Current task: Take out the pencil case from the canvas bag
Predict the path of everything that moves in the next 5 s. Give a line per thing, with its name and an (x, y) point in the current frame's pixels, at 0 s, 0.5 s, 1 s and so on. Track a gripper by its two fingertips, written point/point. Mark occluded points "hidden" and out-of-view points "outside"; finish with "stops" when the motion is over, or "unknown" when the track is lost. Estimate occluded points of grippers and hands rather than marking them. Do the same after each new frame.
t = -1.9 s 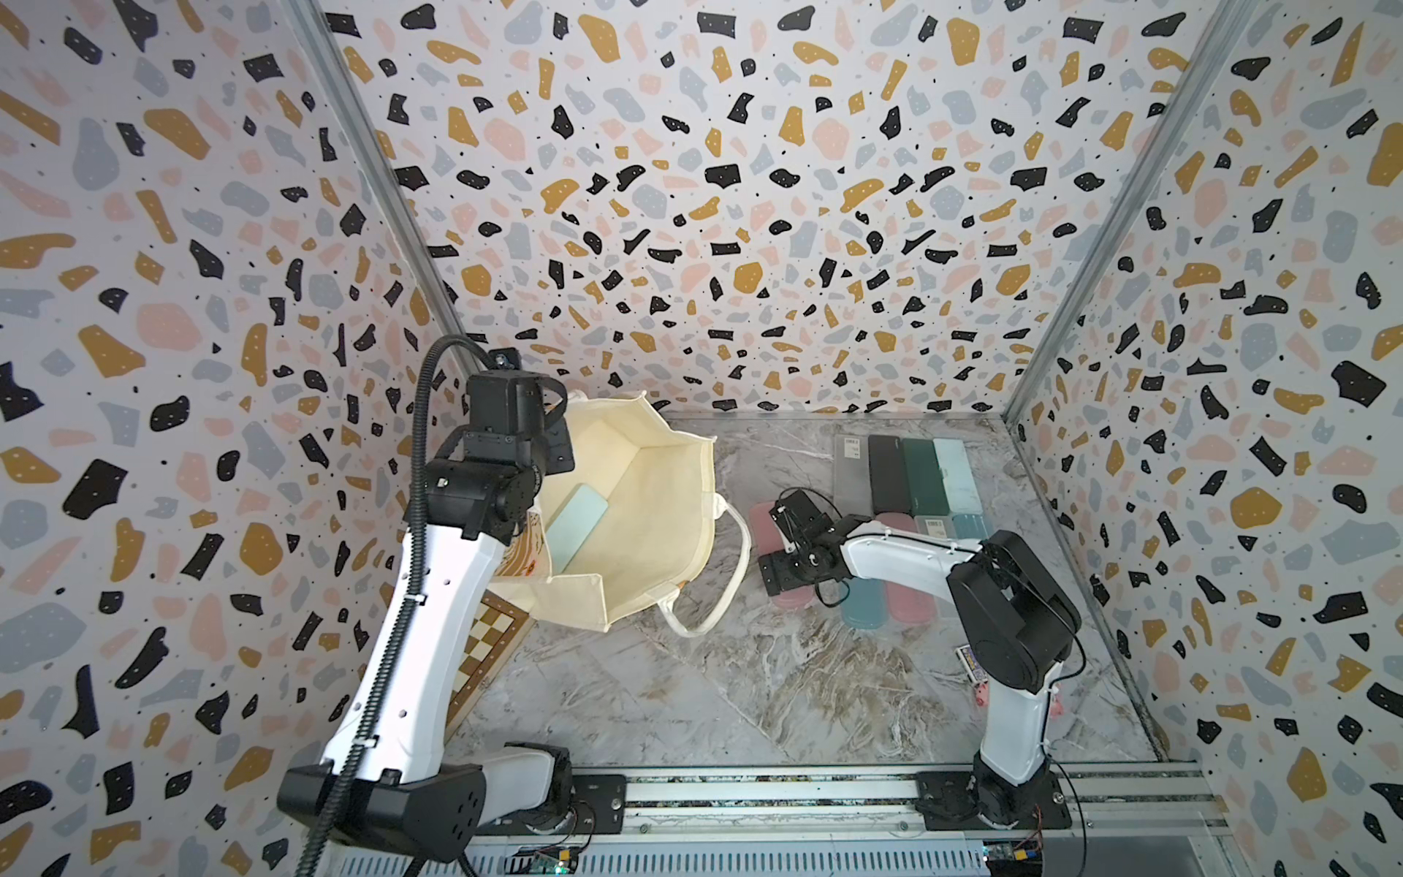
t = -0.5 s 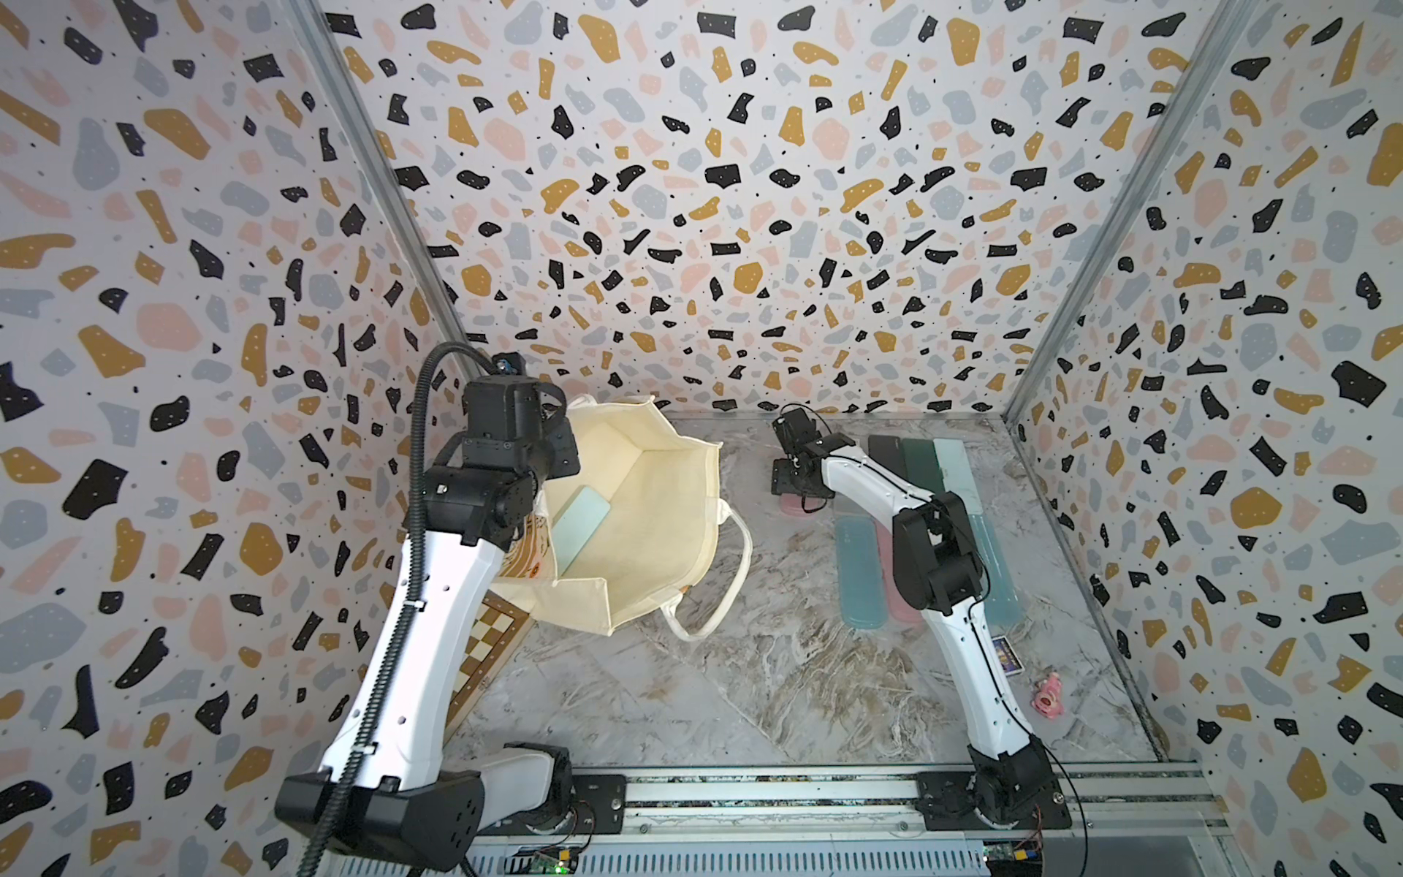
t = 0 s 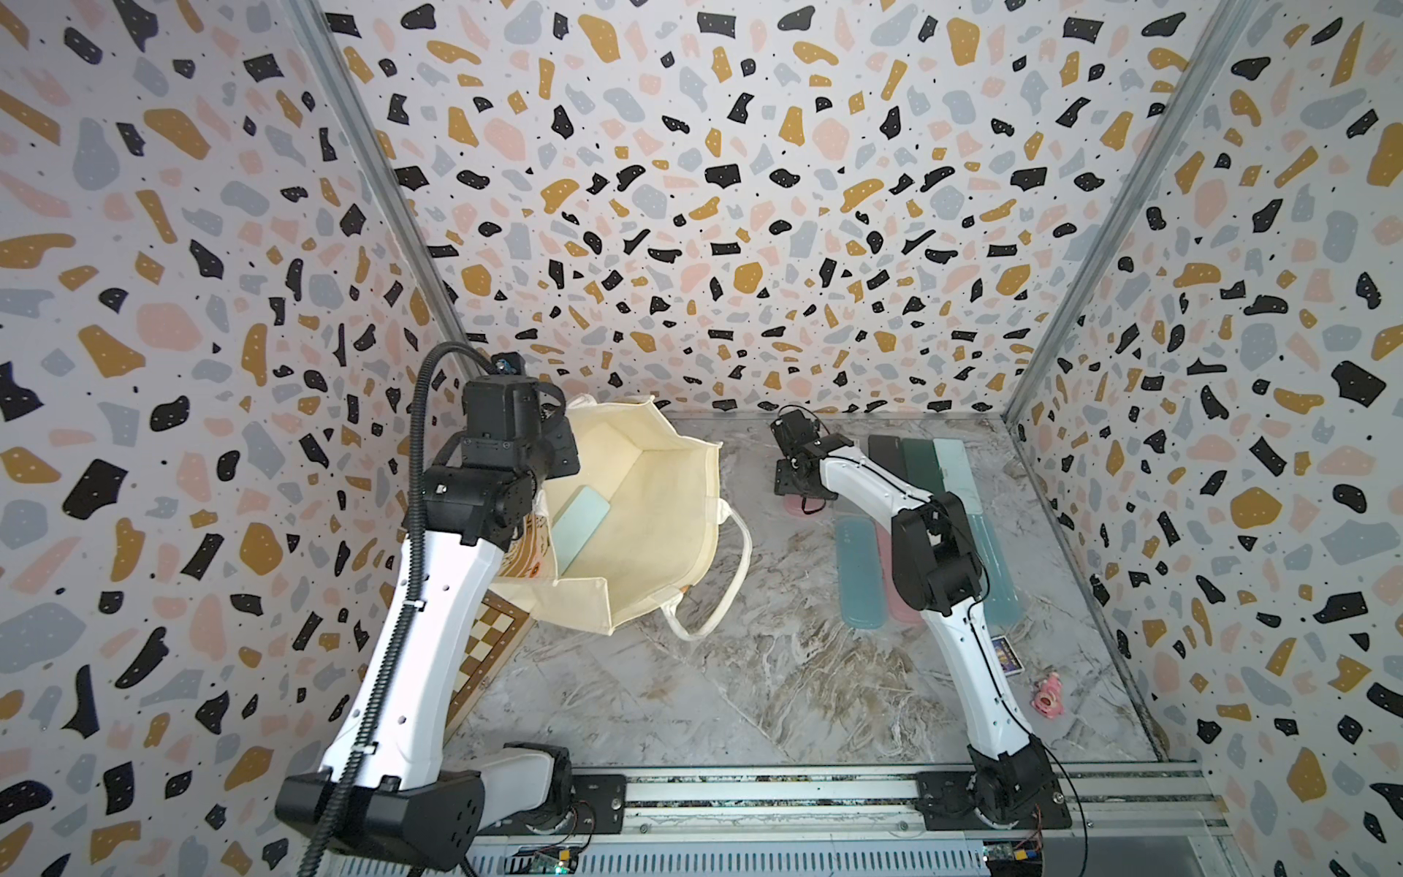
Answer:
cream canvas bag: (616, 522) (616, 522) (620, 523) (628, 526) (657, 540) (690, 557) (685, 560) (695, 571) (704, 574) (714, 578) (720, 581)
light blue pencil case: (574, 528) (574, 528) (578, 528) (586, 526) (626, 528) (670, 531) (660, 538) (667, 543) (676, 546) (685, 549) (691, 550)
left gripper: (574, 454)/(574, 463) (574, 454)/(574, 463) (580, 452)/(580, 461) (592, 450)/(592, 459) (641, 452)/(641, 461) (695, 457)/(695, 466) (691, 474)/(691, 483) (698, 485)/(698, 494) (707, 496)/(707, 505) (717, 508)/(717, 517) (727, 513)/(727, 522)
right gripper: (776, 465)/(776, 491) (781, 467)/(781, 496) (789, 463)/(789, 492) (802, 455)/(800, 486) (776, 506)/(789, 510) (741, 570)/(771, 545) (712, 591)/(733, 622) (688, 538)/(689, 567) (696, 530)/(697, 562) (707, 527)/(713, 563) (711, 528)/(709, 563)

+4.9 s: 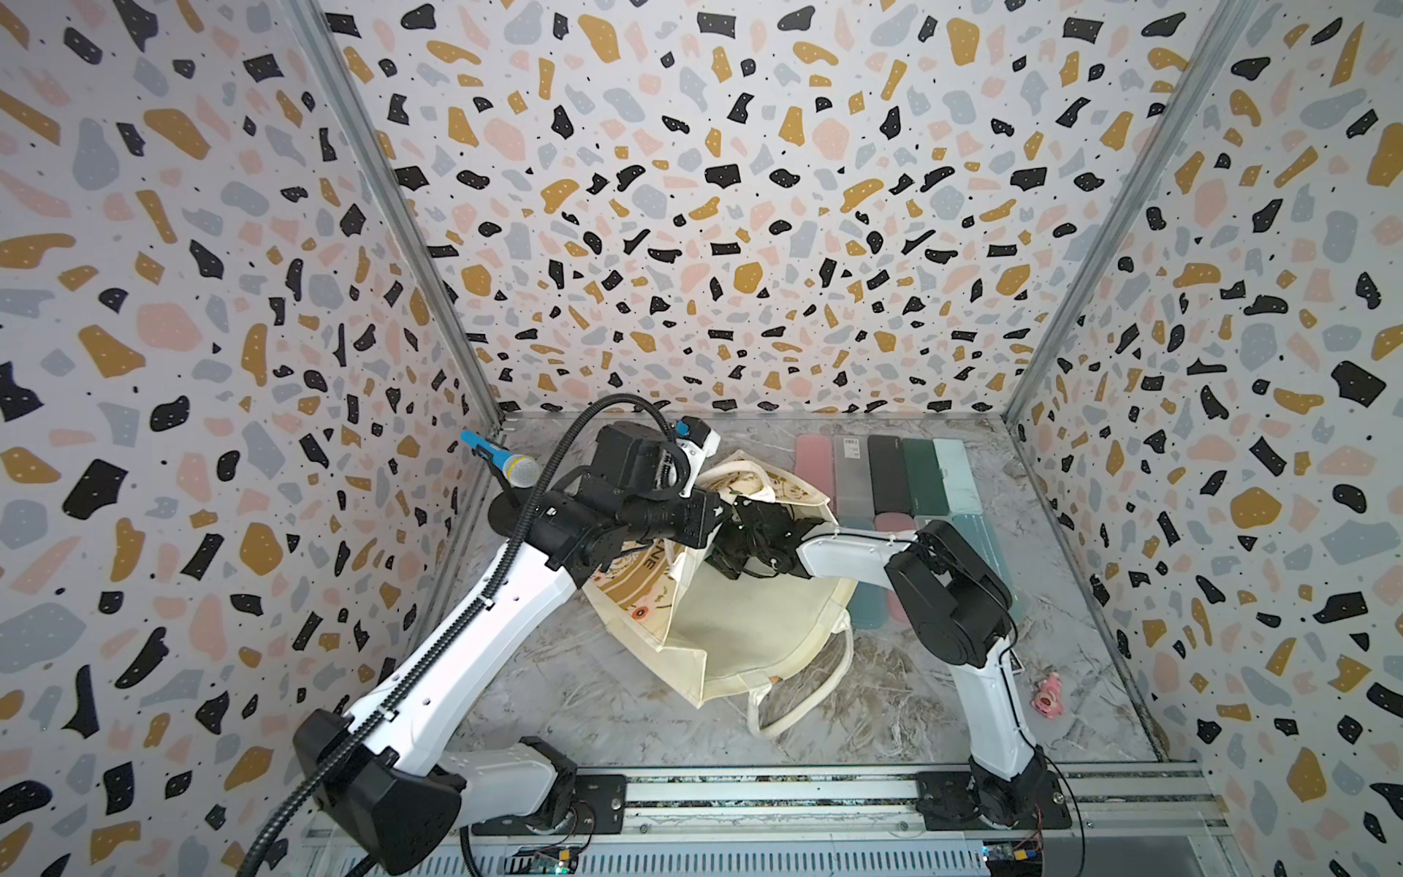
cream canvas bag: (719, 581) (723, 581) (723, 563) (677, 533) (666, 513) (651, 487) (636, 481) (623, 502) (626, 503) (623, 509) (636, 521)
light blue pencil case: (691, 550) (693, 550) (695, 553) (712, 528) (787, 478) (831, 509) (845, 541) (816, 570) stops
left gripper: (726, 513)/(726, 522) (730, 515)/(730, 524) (712, 487)/(712, 496) (693, 460)/(693, 469) (666, 452)/(666, 460) (649, 413)/(649, 422) (628, 402)/(628, 411) (605, 430)/(605, 439) (602, 432)/(602, 441) (602, 434)/(602, 443) (609, 446)/(609, 455)
right gripper: (710, 528)/(708, 563) (715, 528)/(710, 563) (704, 515)/(701, 542) (710, 496)/(717, 533) (796, 441)/(800, 480) (829, 468)/(833, 506) (831, 491)/(834, 527) (789, 507)/(791, 539) (787, 509)/(789, 539) (785, 512)/(788, 543) (787, 528)/(792, 563)

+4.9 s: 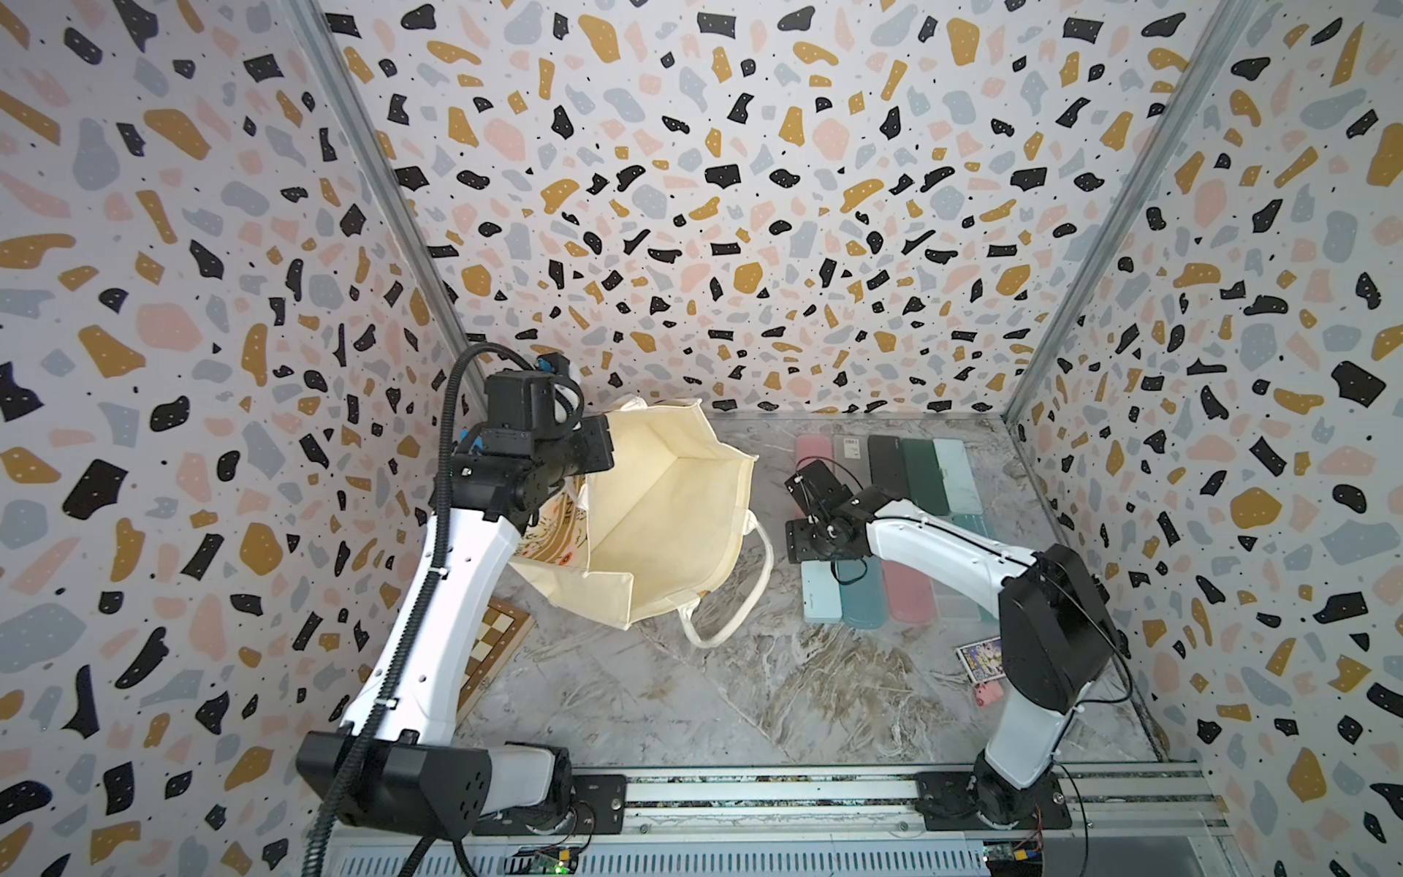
cream canvas bag: (636, 517) (639, 534) (641, 540) (636, 542) (640, 539) (653, 528) (655, 526) (658, 524) (669, 502) (708, 414) (723, 425)
left gripper: (609, 443)/(609, 452) (608, 459)/(608, 468) (607, 465)/(607, 474) (607, 465)/(607, 474) (613, 462)/(613, 471) (641, 450)/(643, 459) (647, 447)/(649, 456) (642, 447)/(645, 456) (634, 443)/(636, 452) (629, 388)/(631, 397) (657, 383)/(657, 391)
right gripper: (787, 524)/(791, 559) (789, 545)/(793, 580) (790, 553)/(794, 588) (794, 545)/(798, 581) (793, 537)/(800, 572) (779, 546)/(796, 581) (750, 564)/(769, 590) (741, 566)/(750, 574) (758, 542)/(765, 550) (798, 423)/(802, 432) (801, 400)/(805, 407)

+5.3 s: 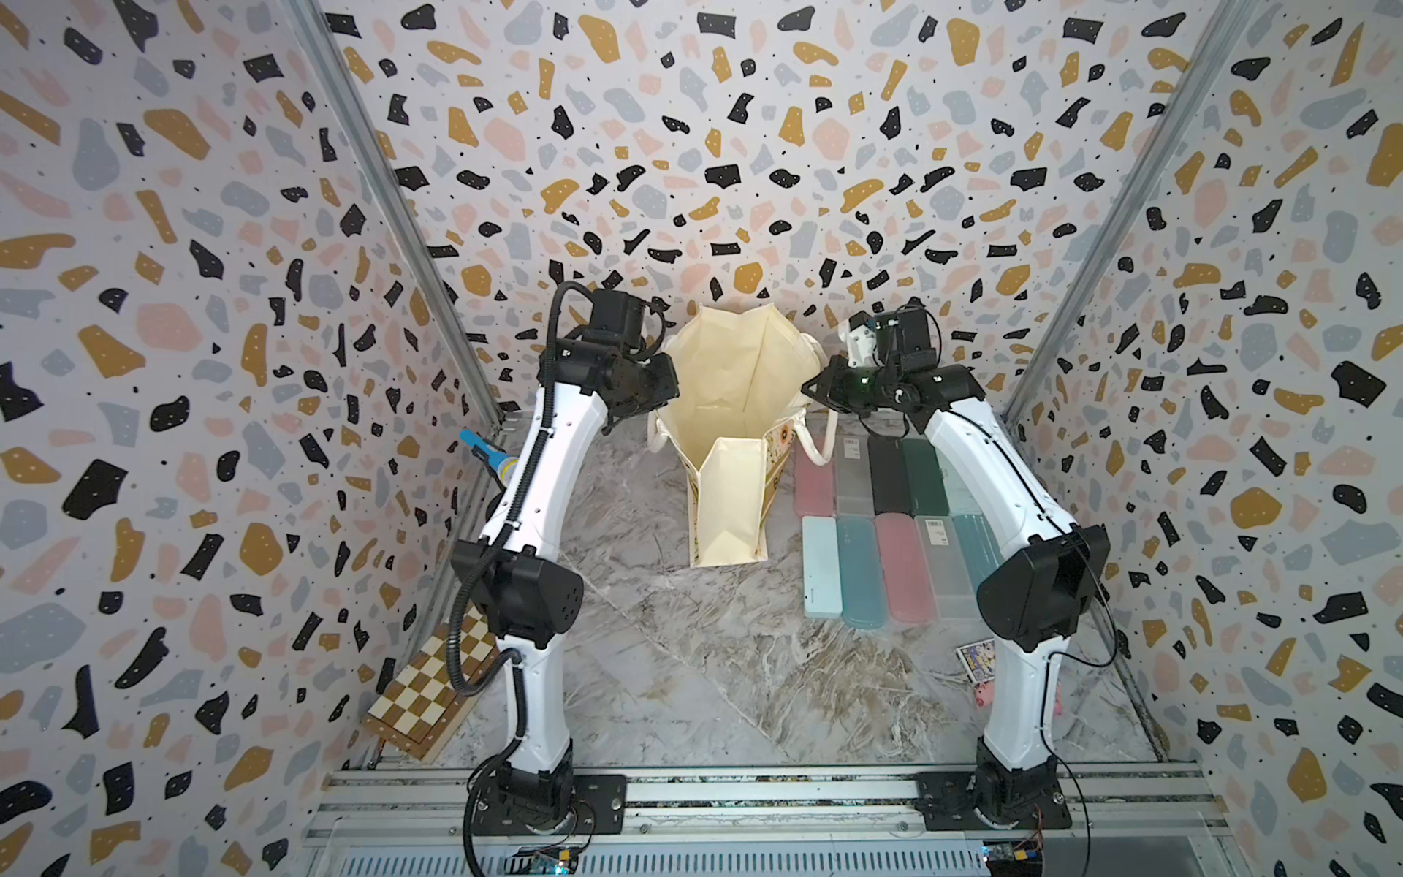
cream canvas bag: (732, 432) (715, 433) (698, 435) (684, 436) stops
left gripper: (673, 379)/(673, 388) (657, 363)/(662, 379) (640, 346)/(651, 369) (618, 346)/(633, 376) (581, 417)/(597, 456) (581, 514)/(601, 550) (592, 542)/(605, 579) (604, 555)/(610, 591) stops
right gripper: (802, 386)/(807, 392) (784, 382)/(795, 392) (766, 378)/(783, 392) (769, 378)/(791, 401) (848, 412)/(862, 453) (895, 501)/(893, 529) (927, 523)/(920, 553) (927, 538)/(921, 570) (915, 544)/(912, 580) stops

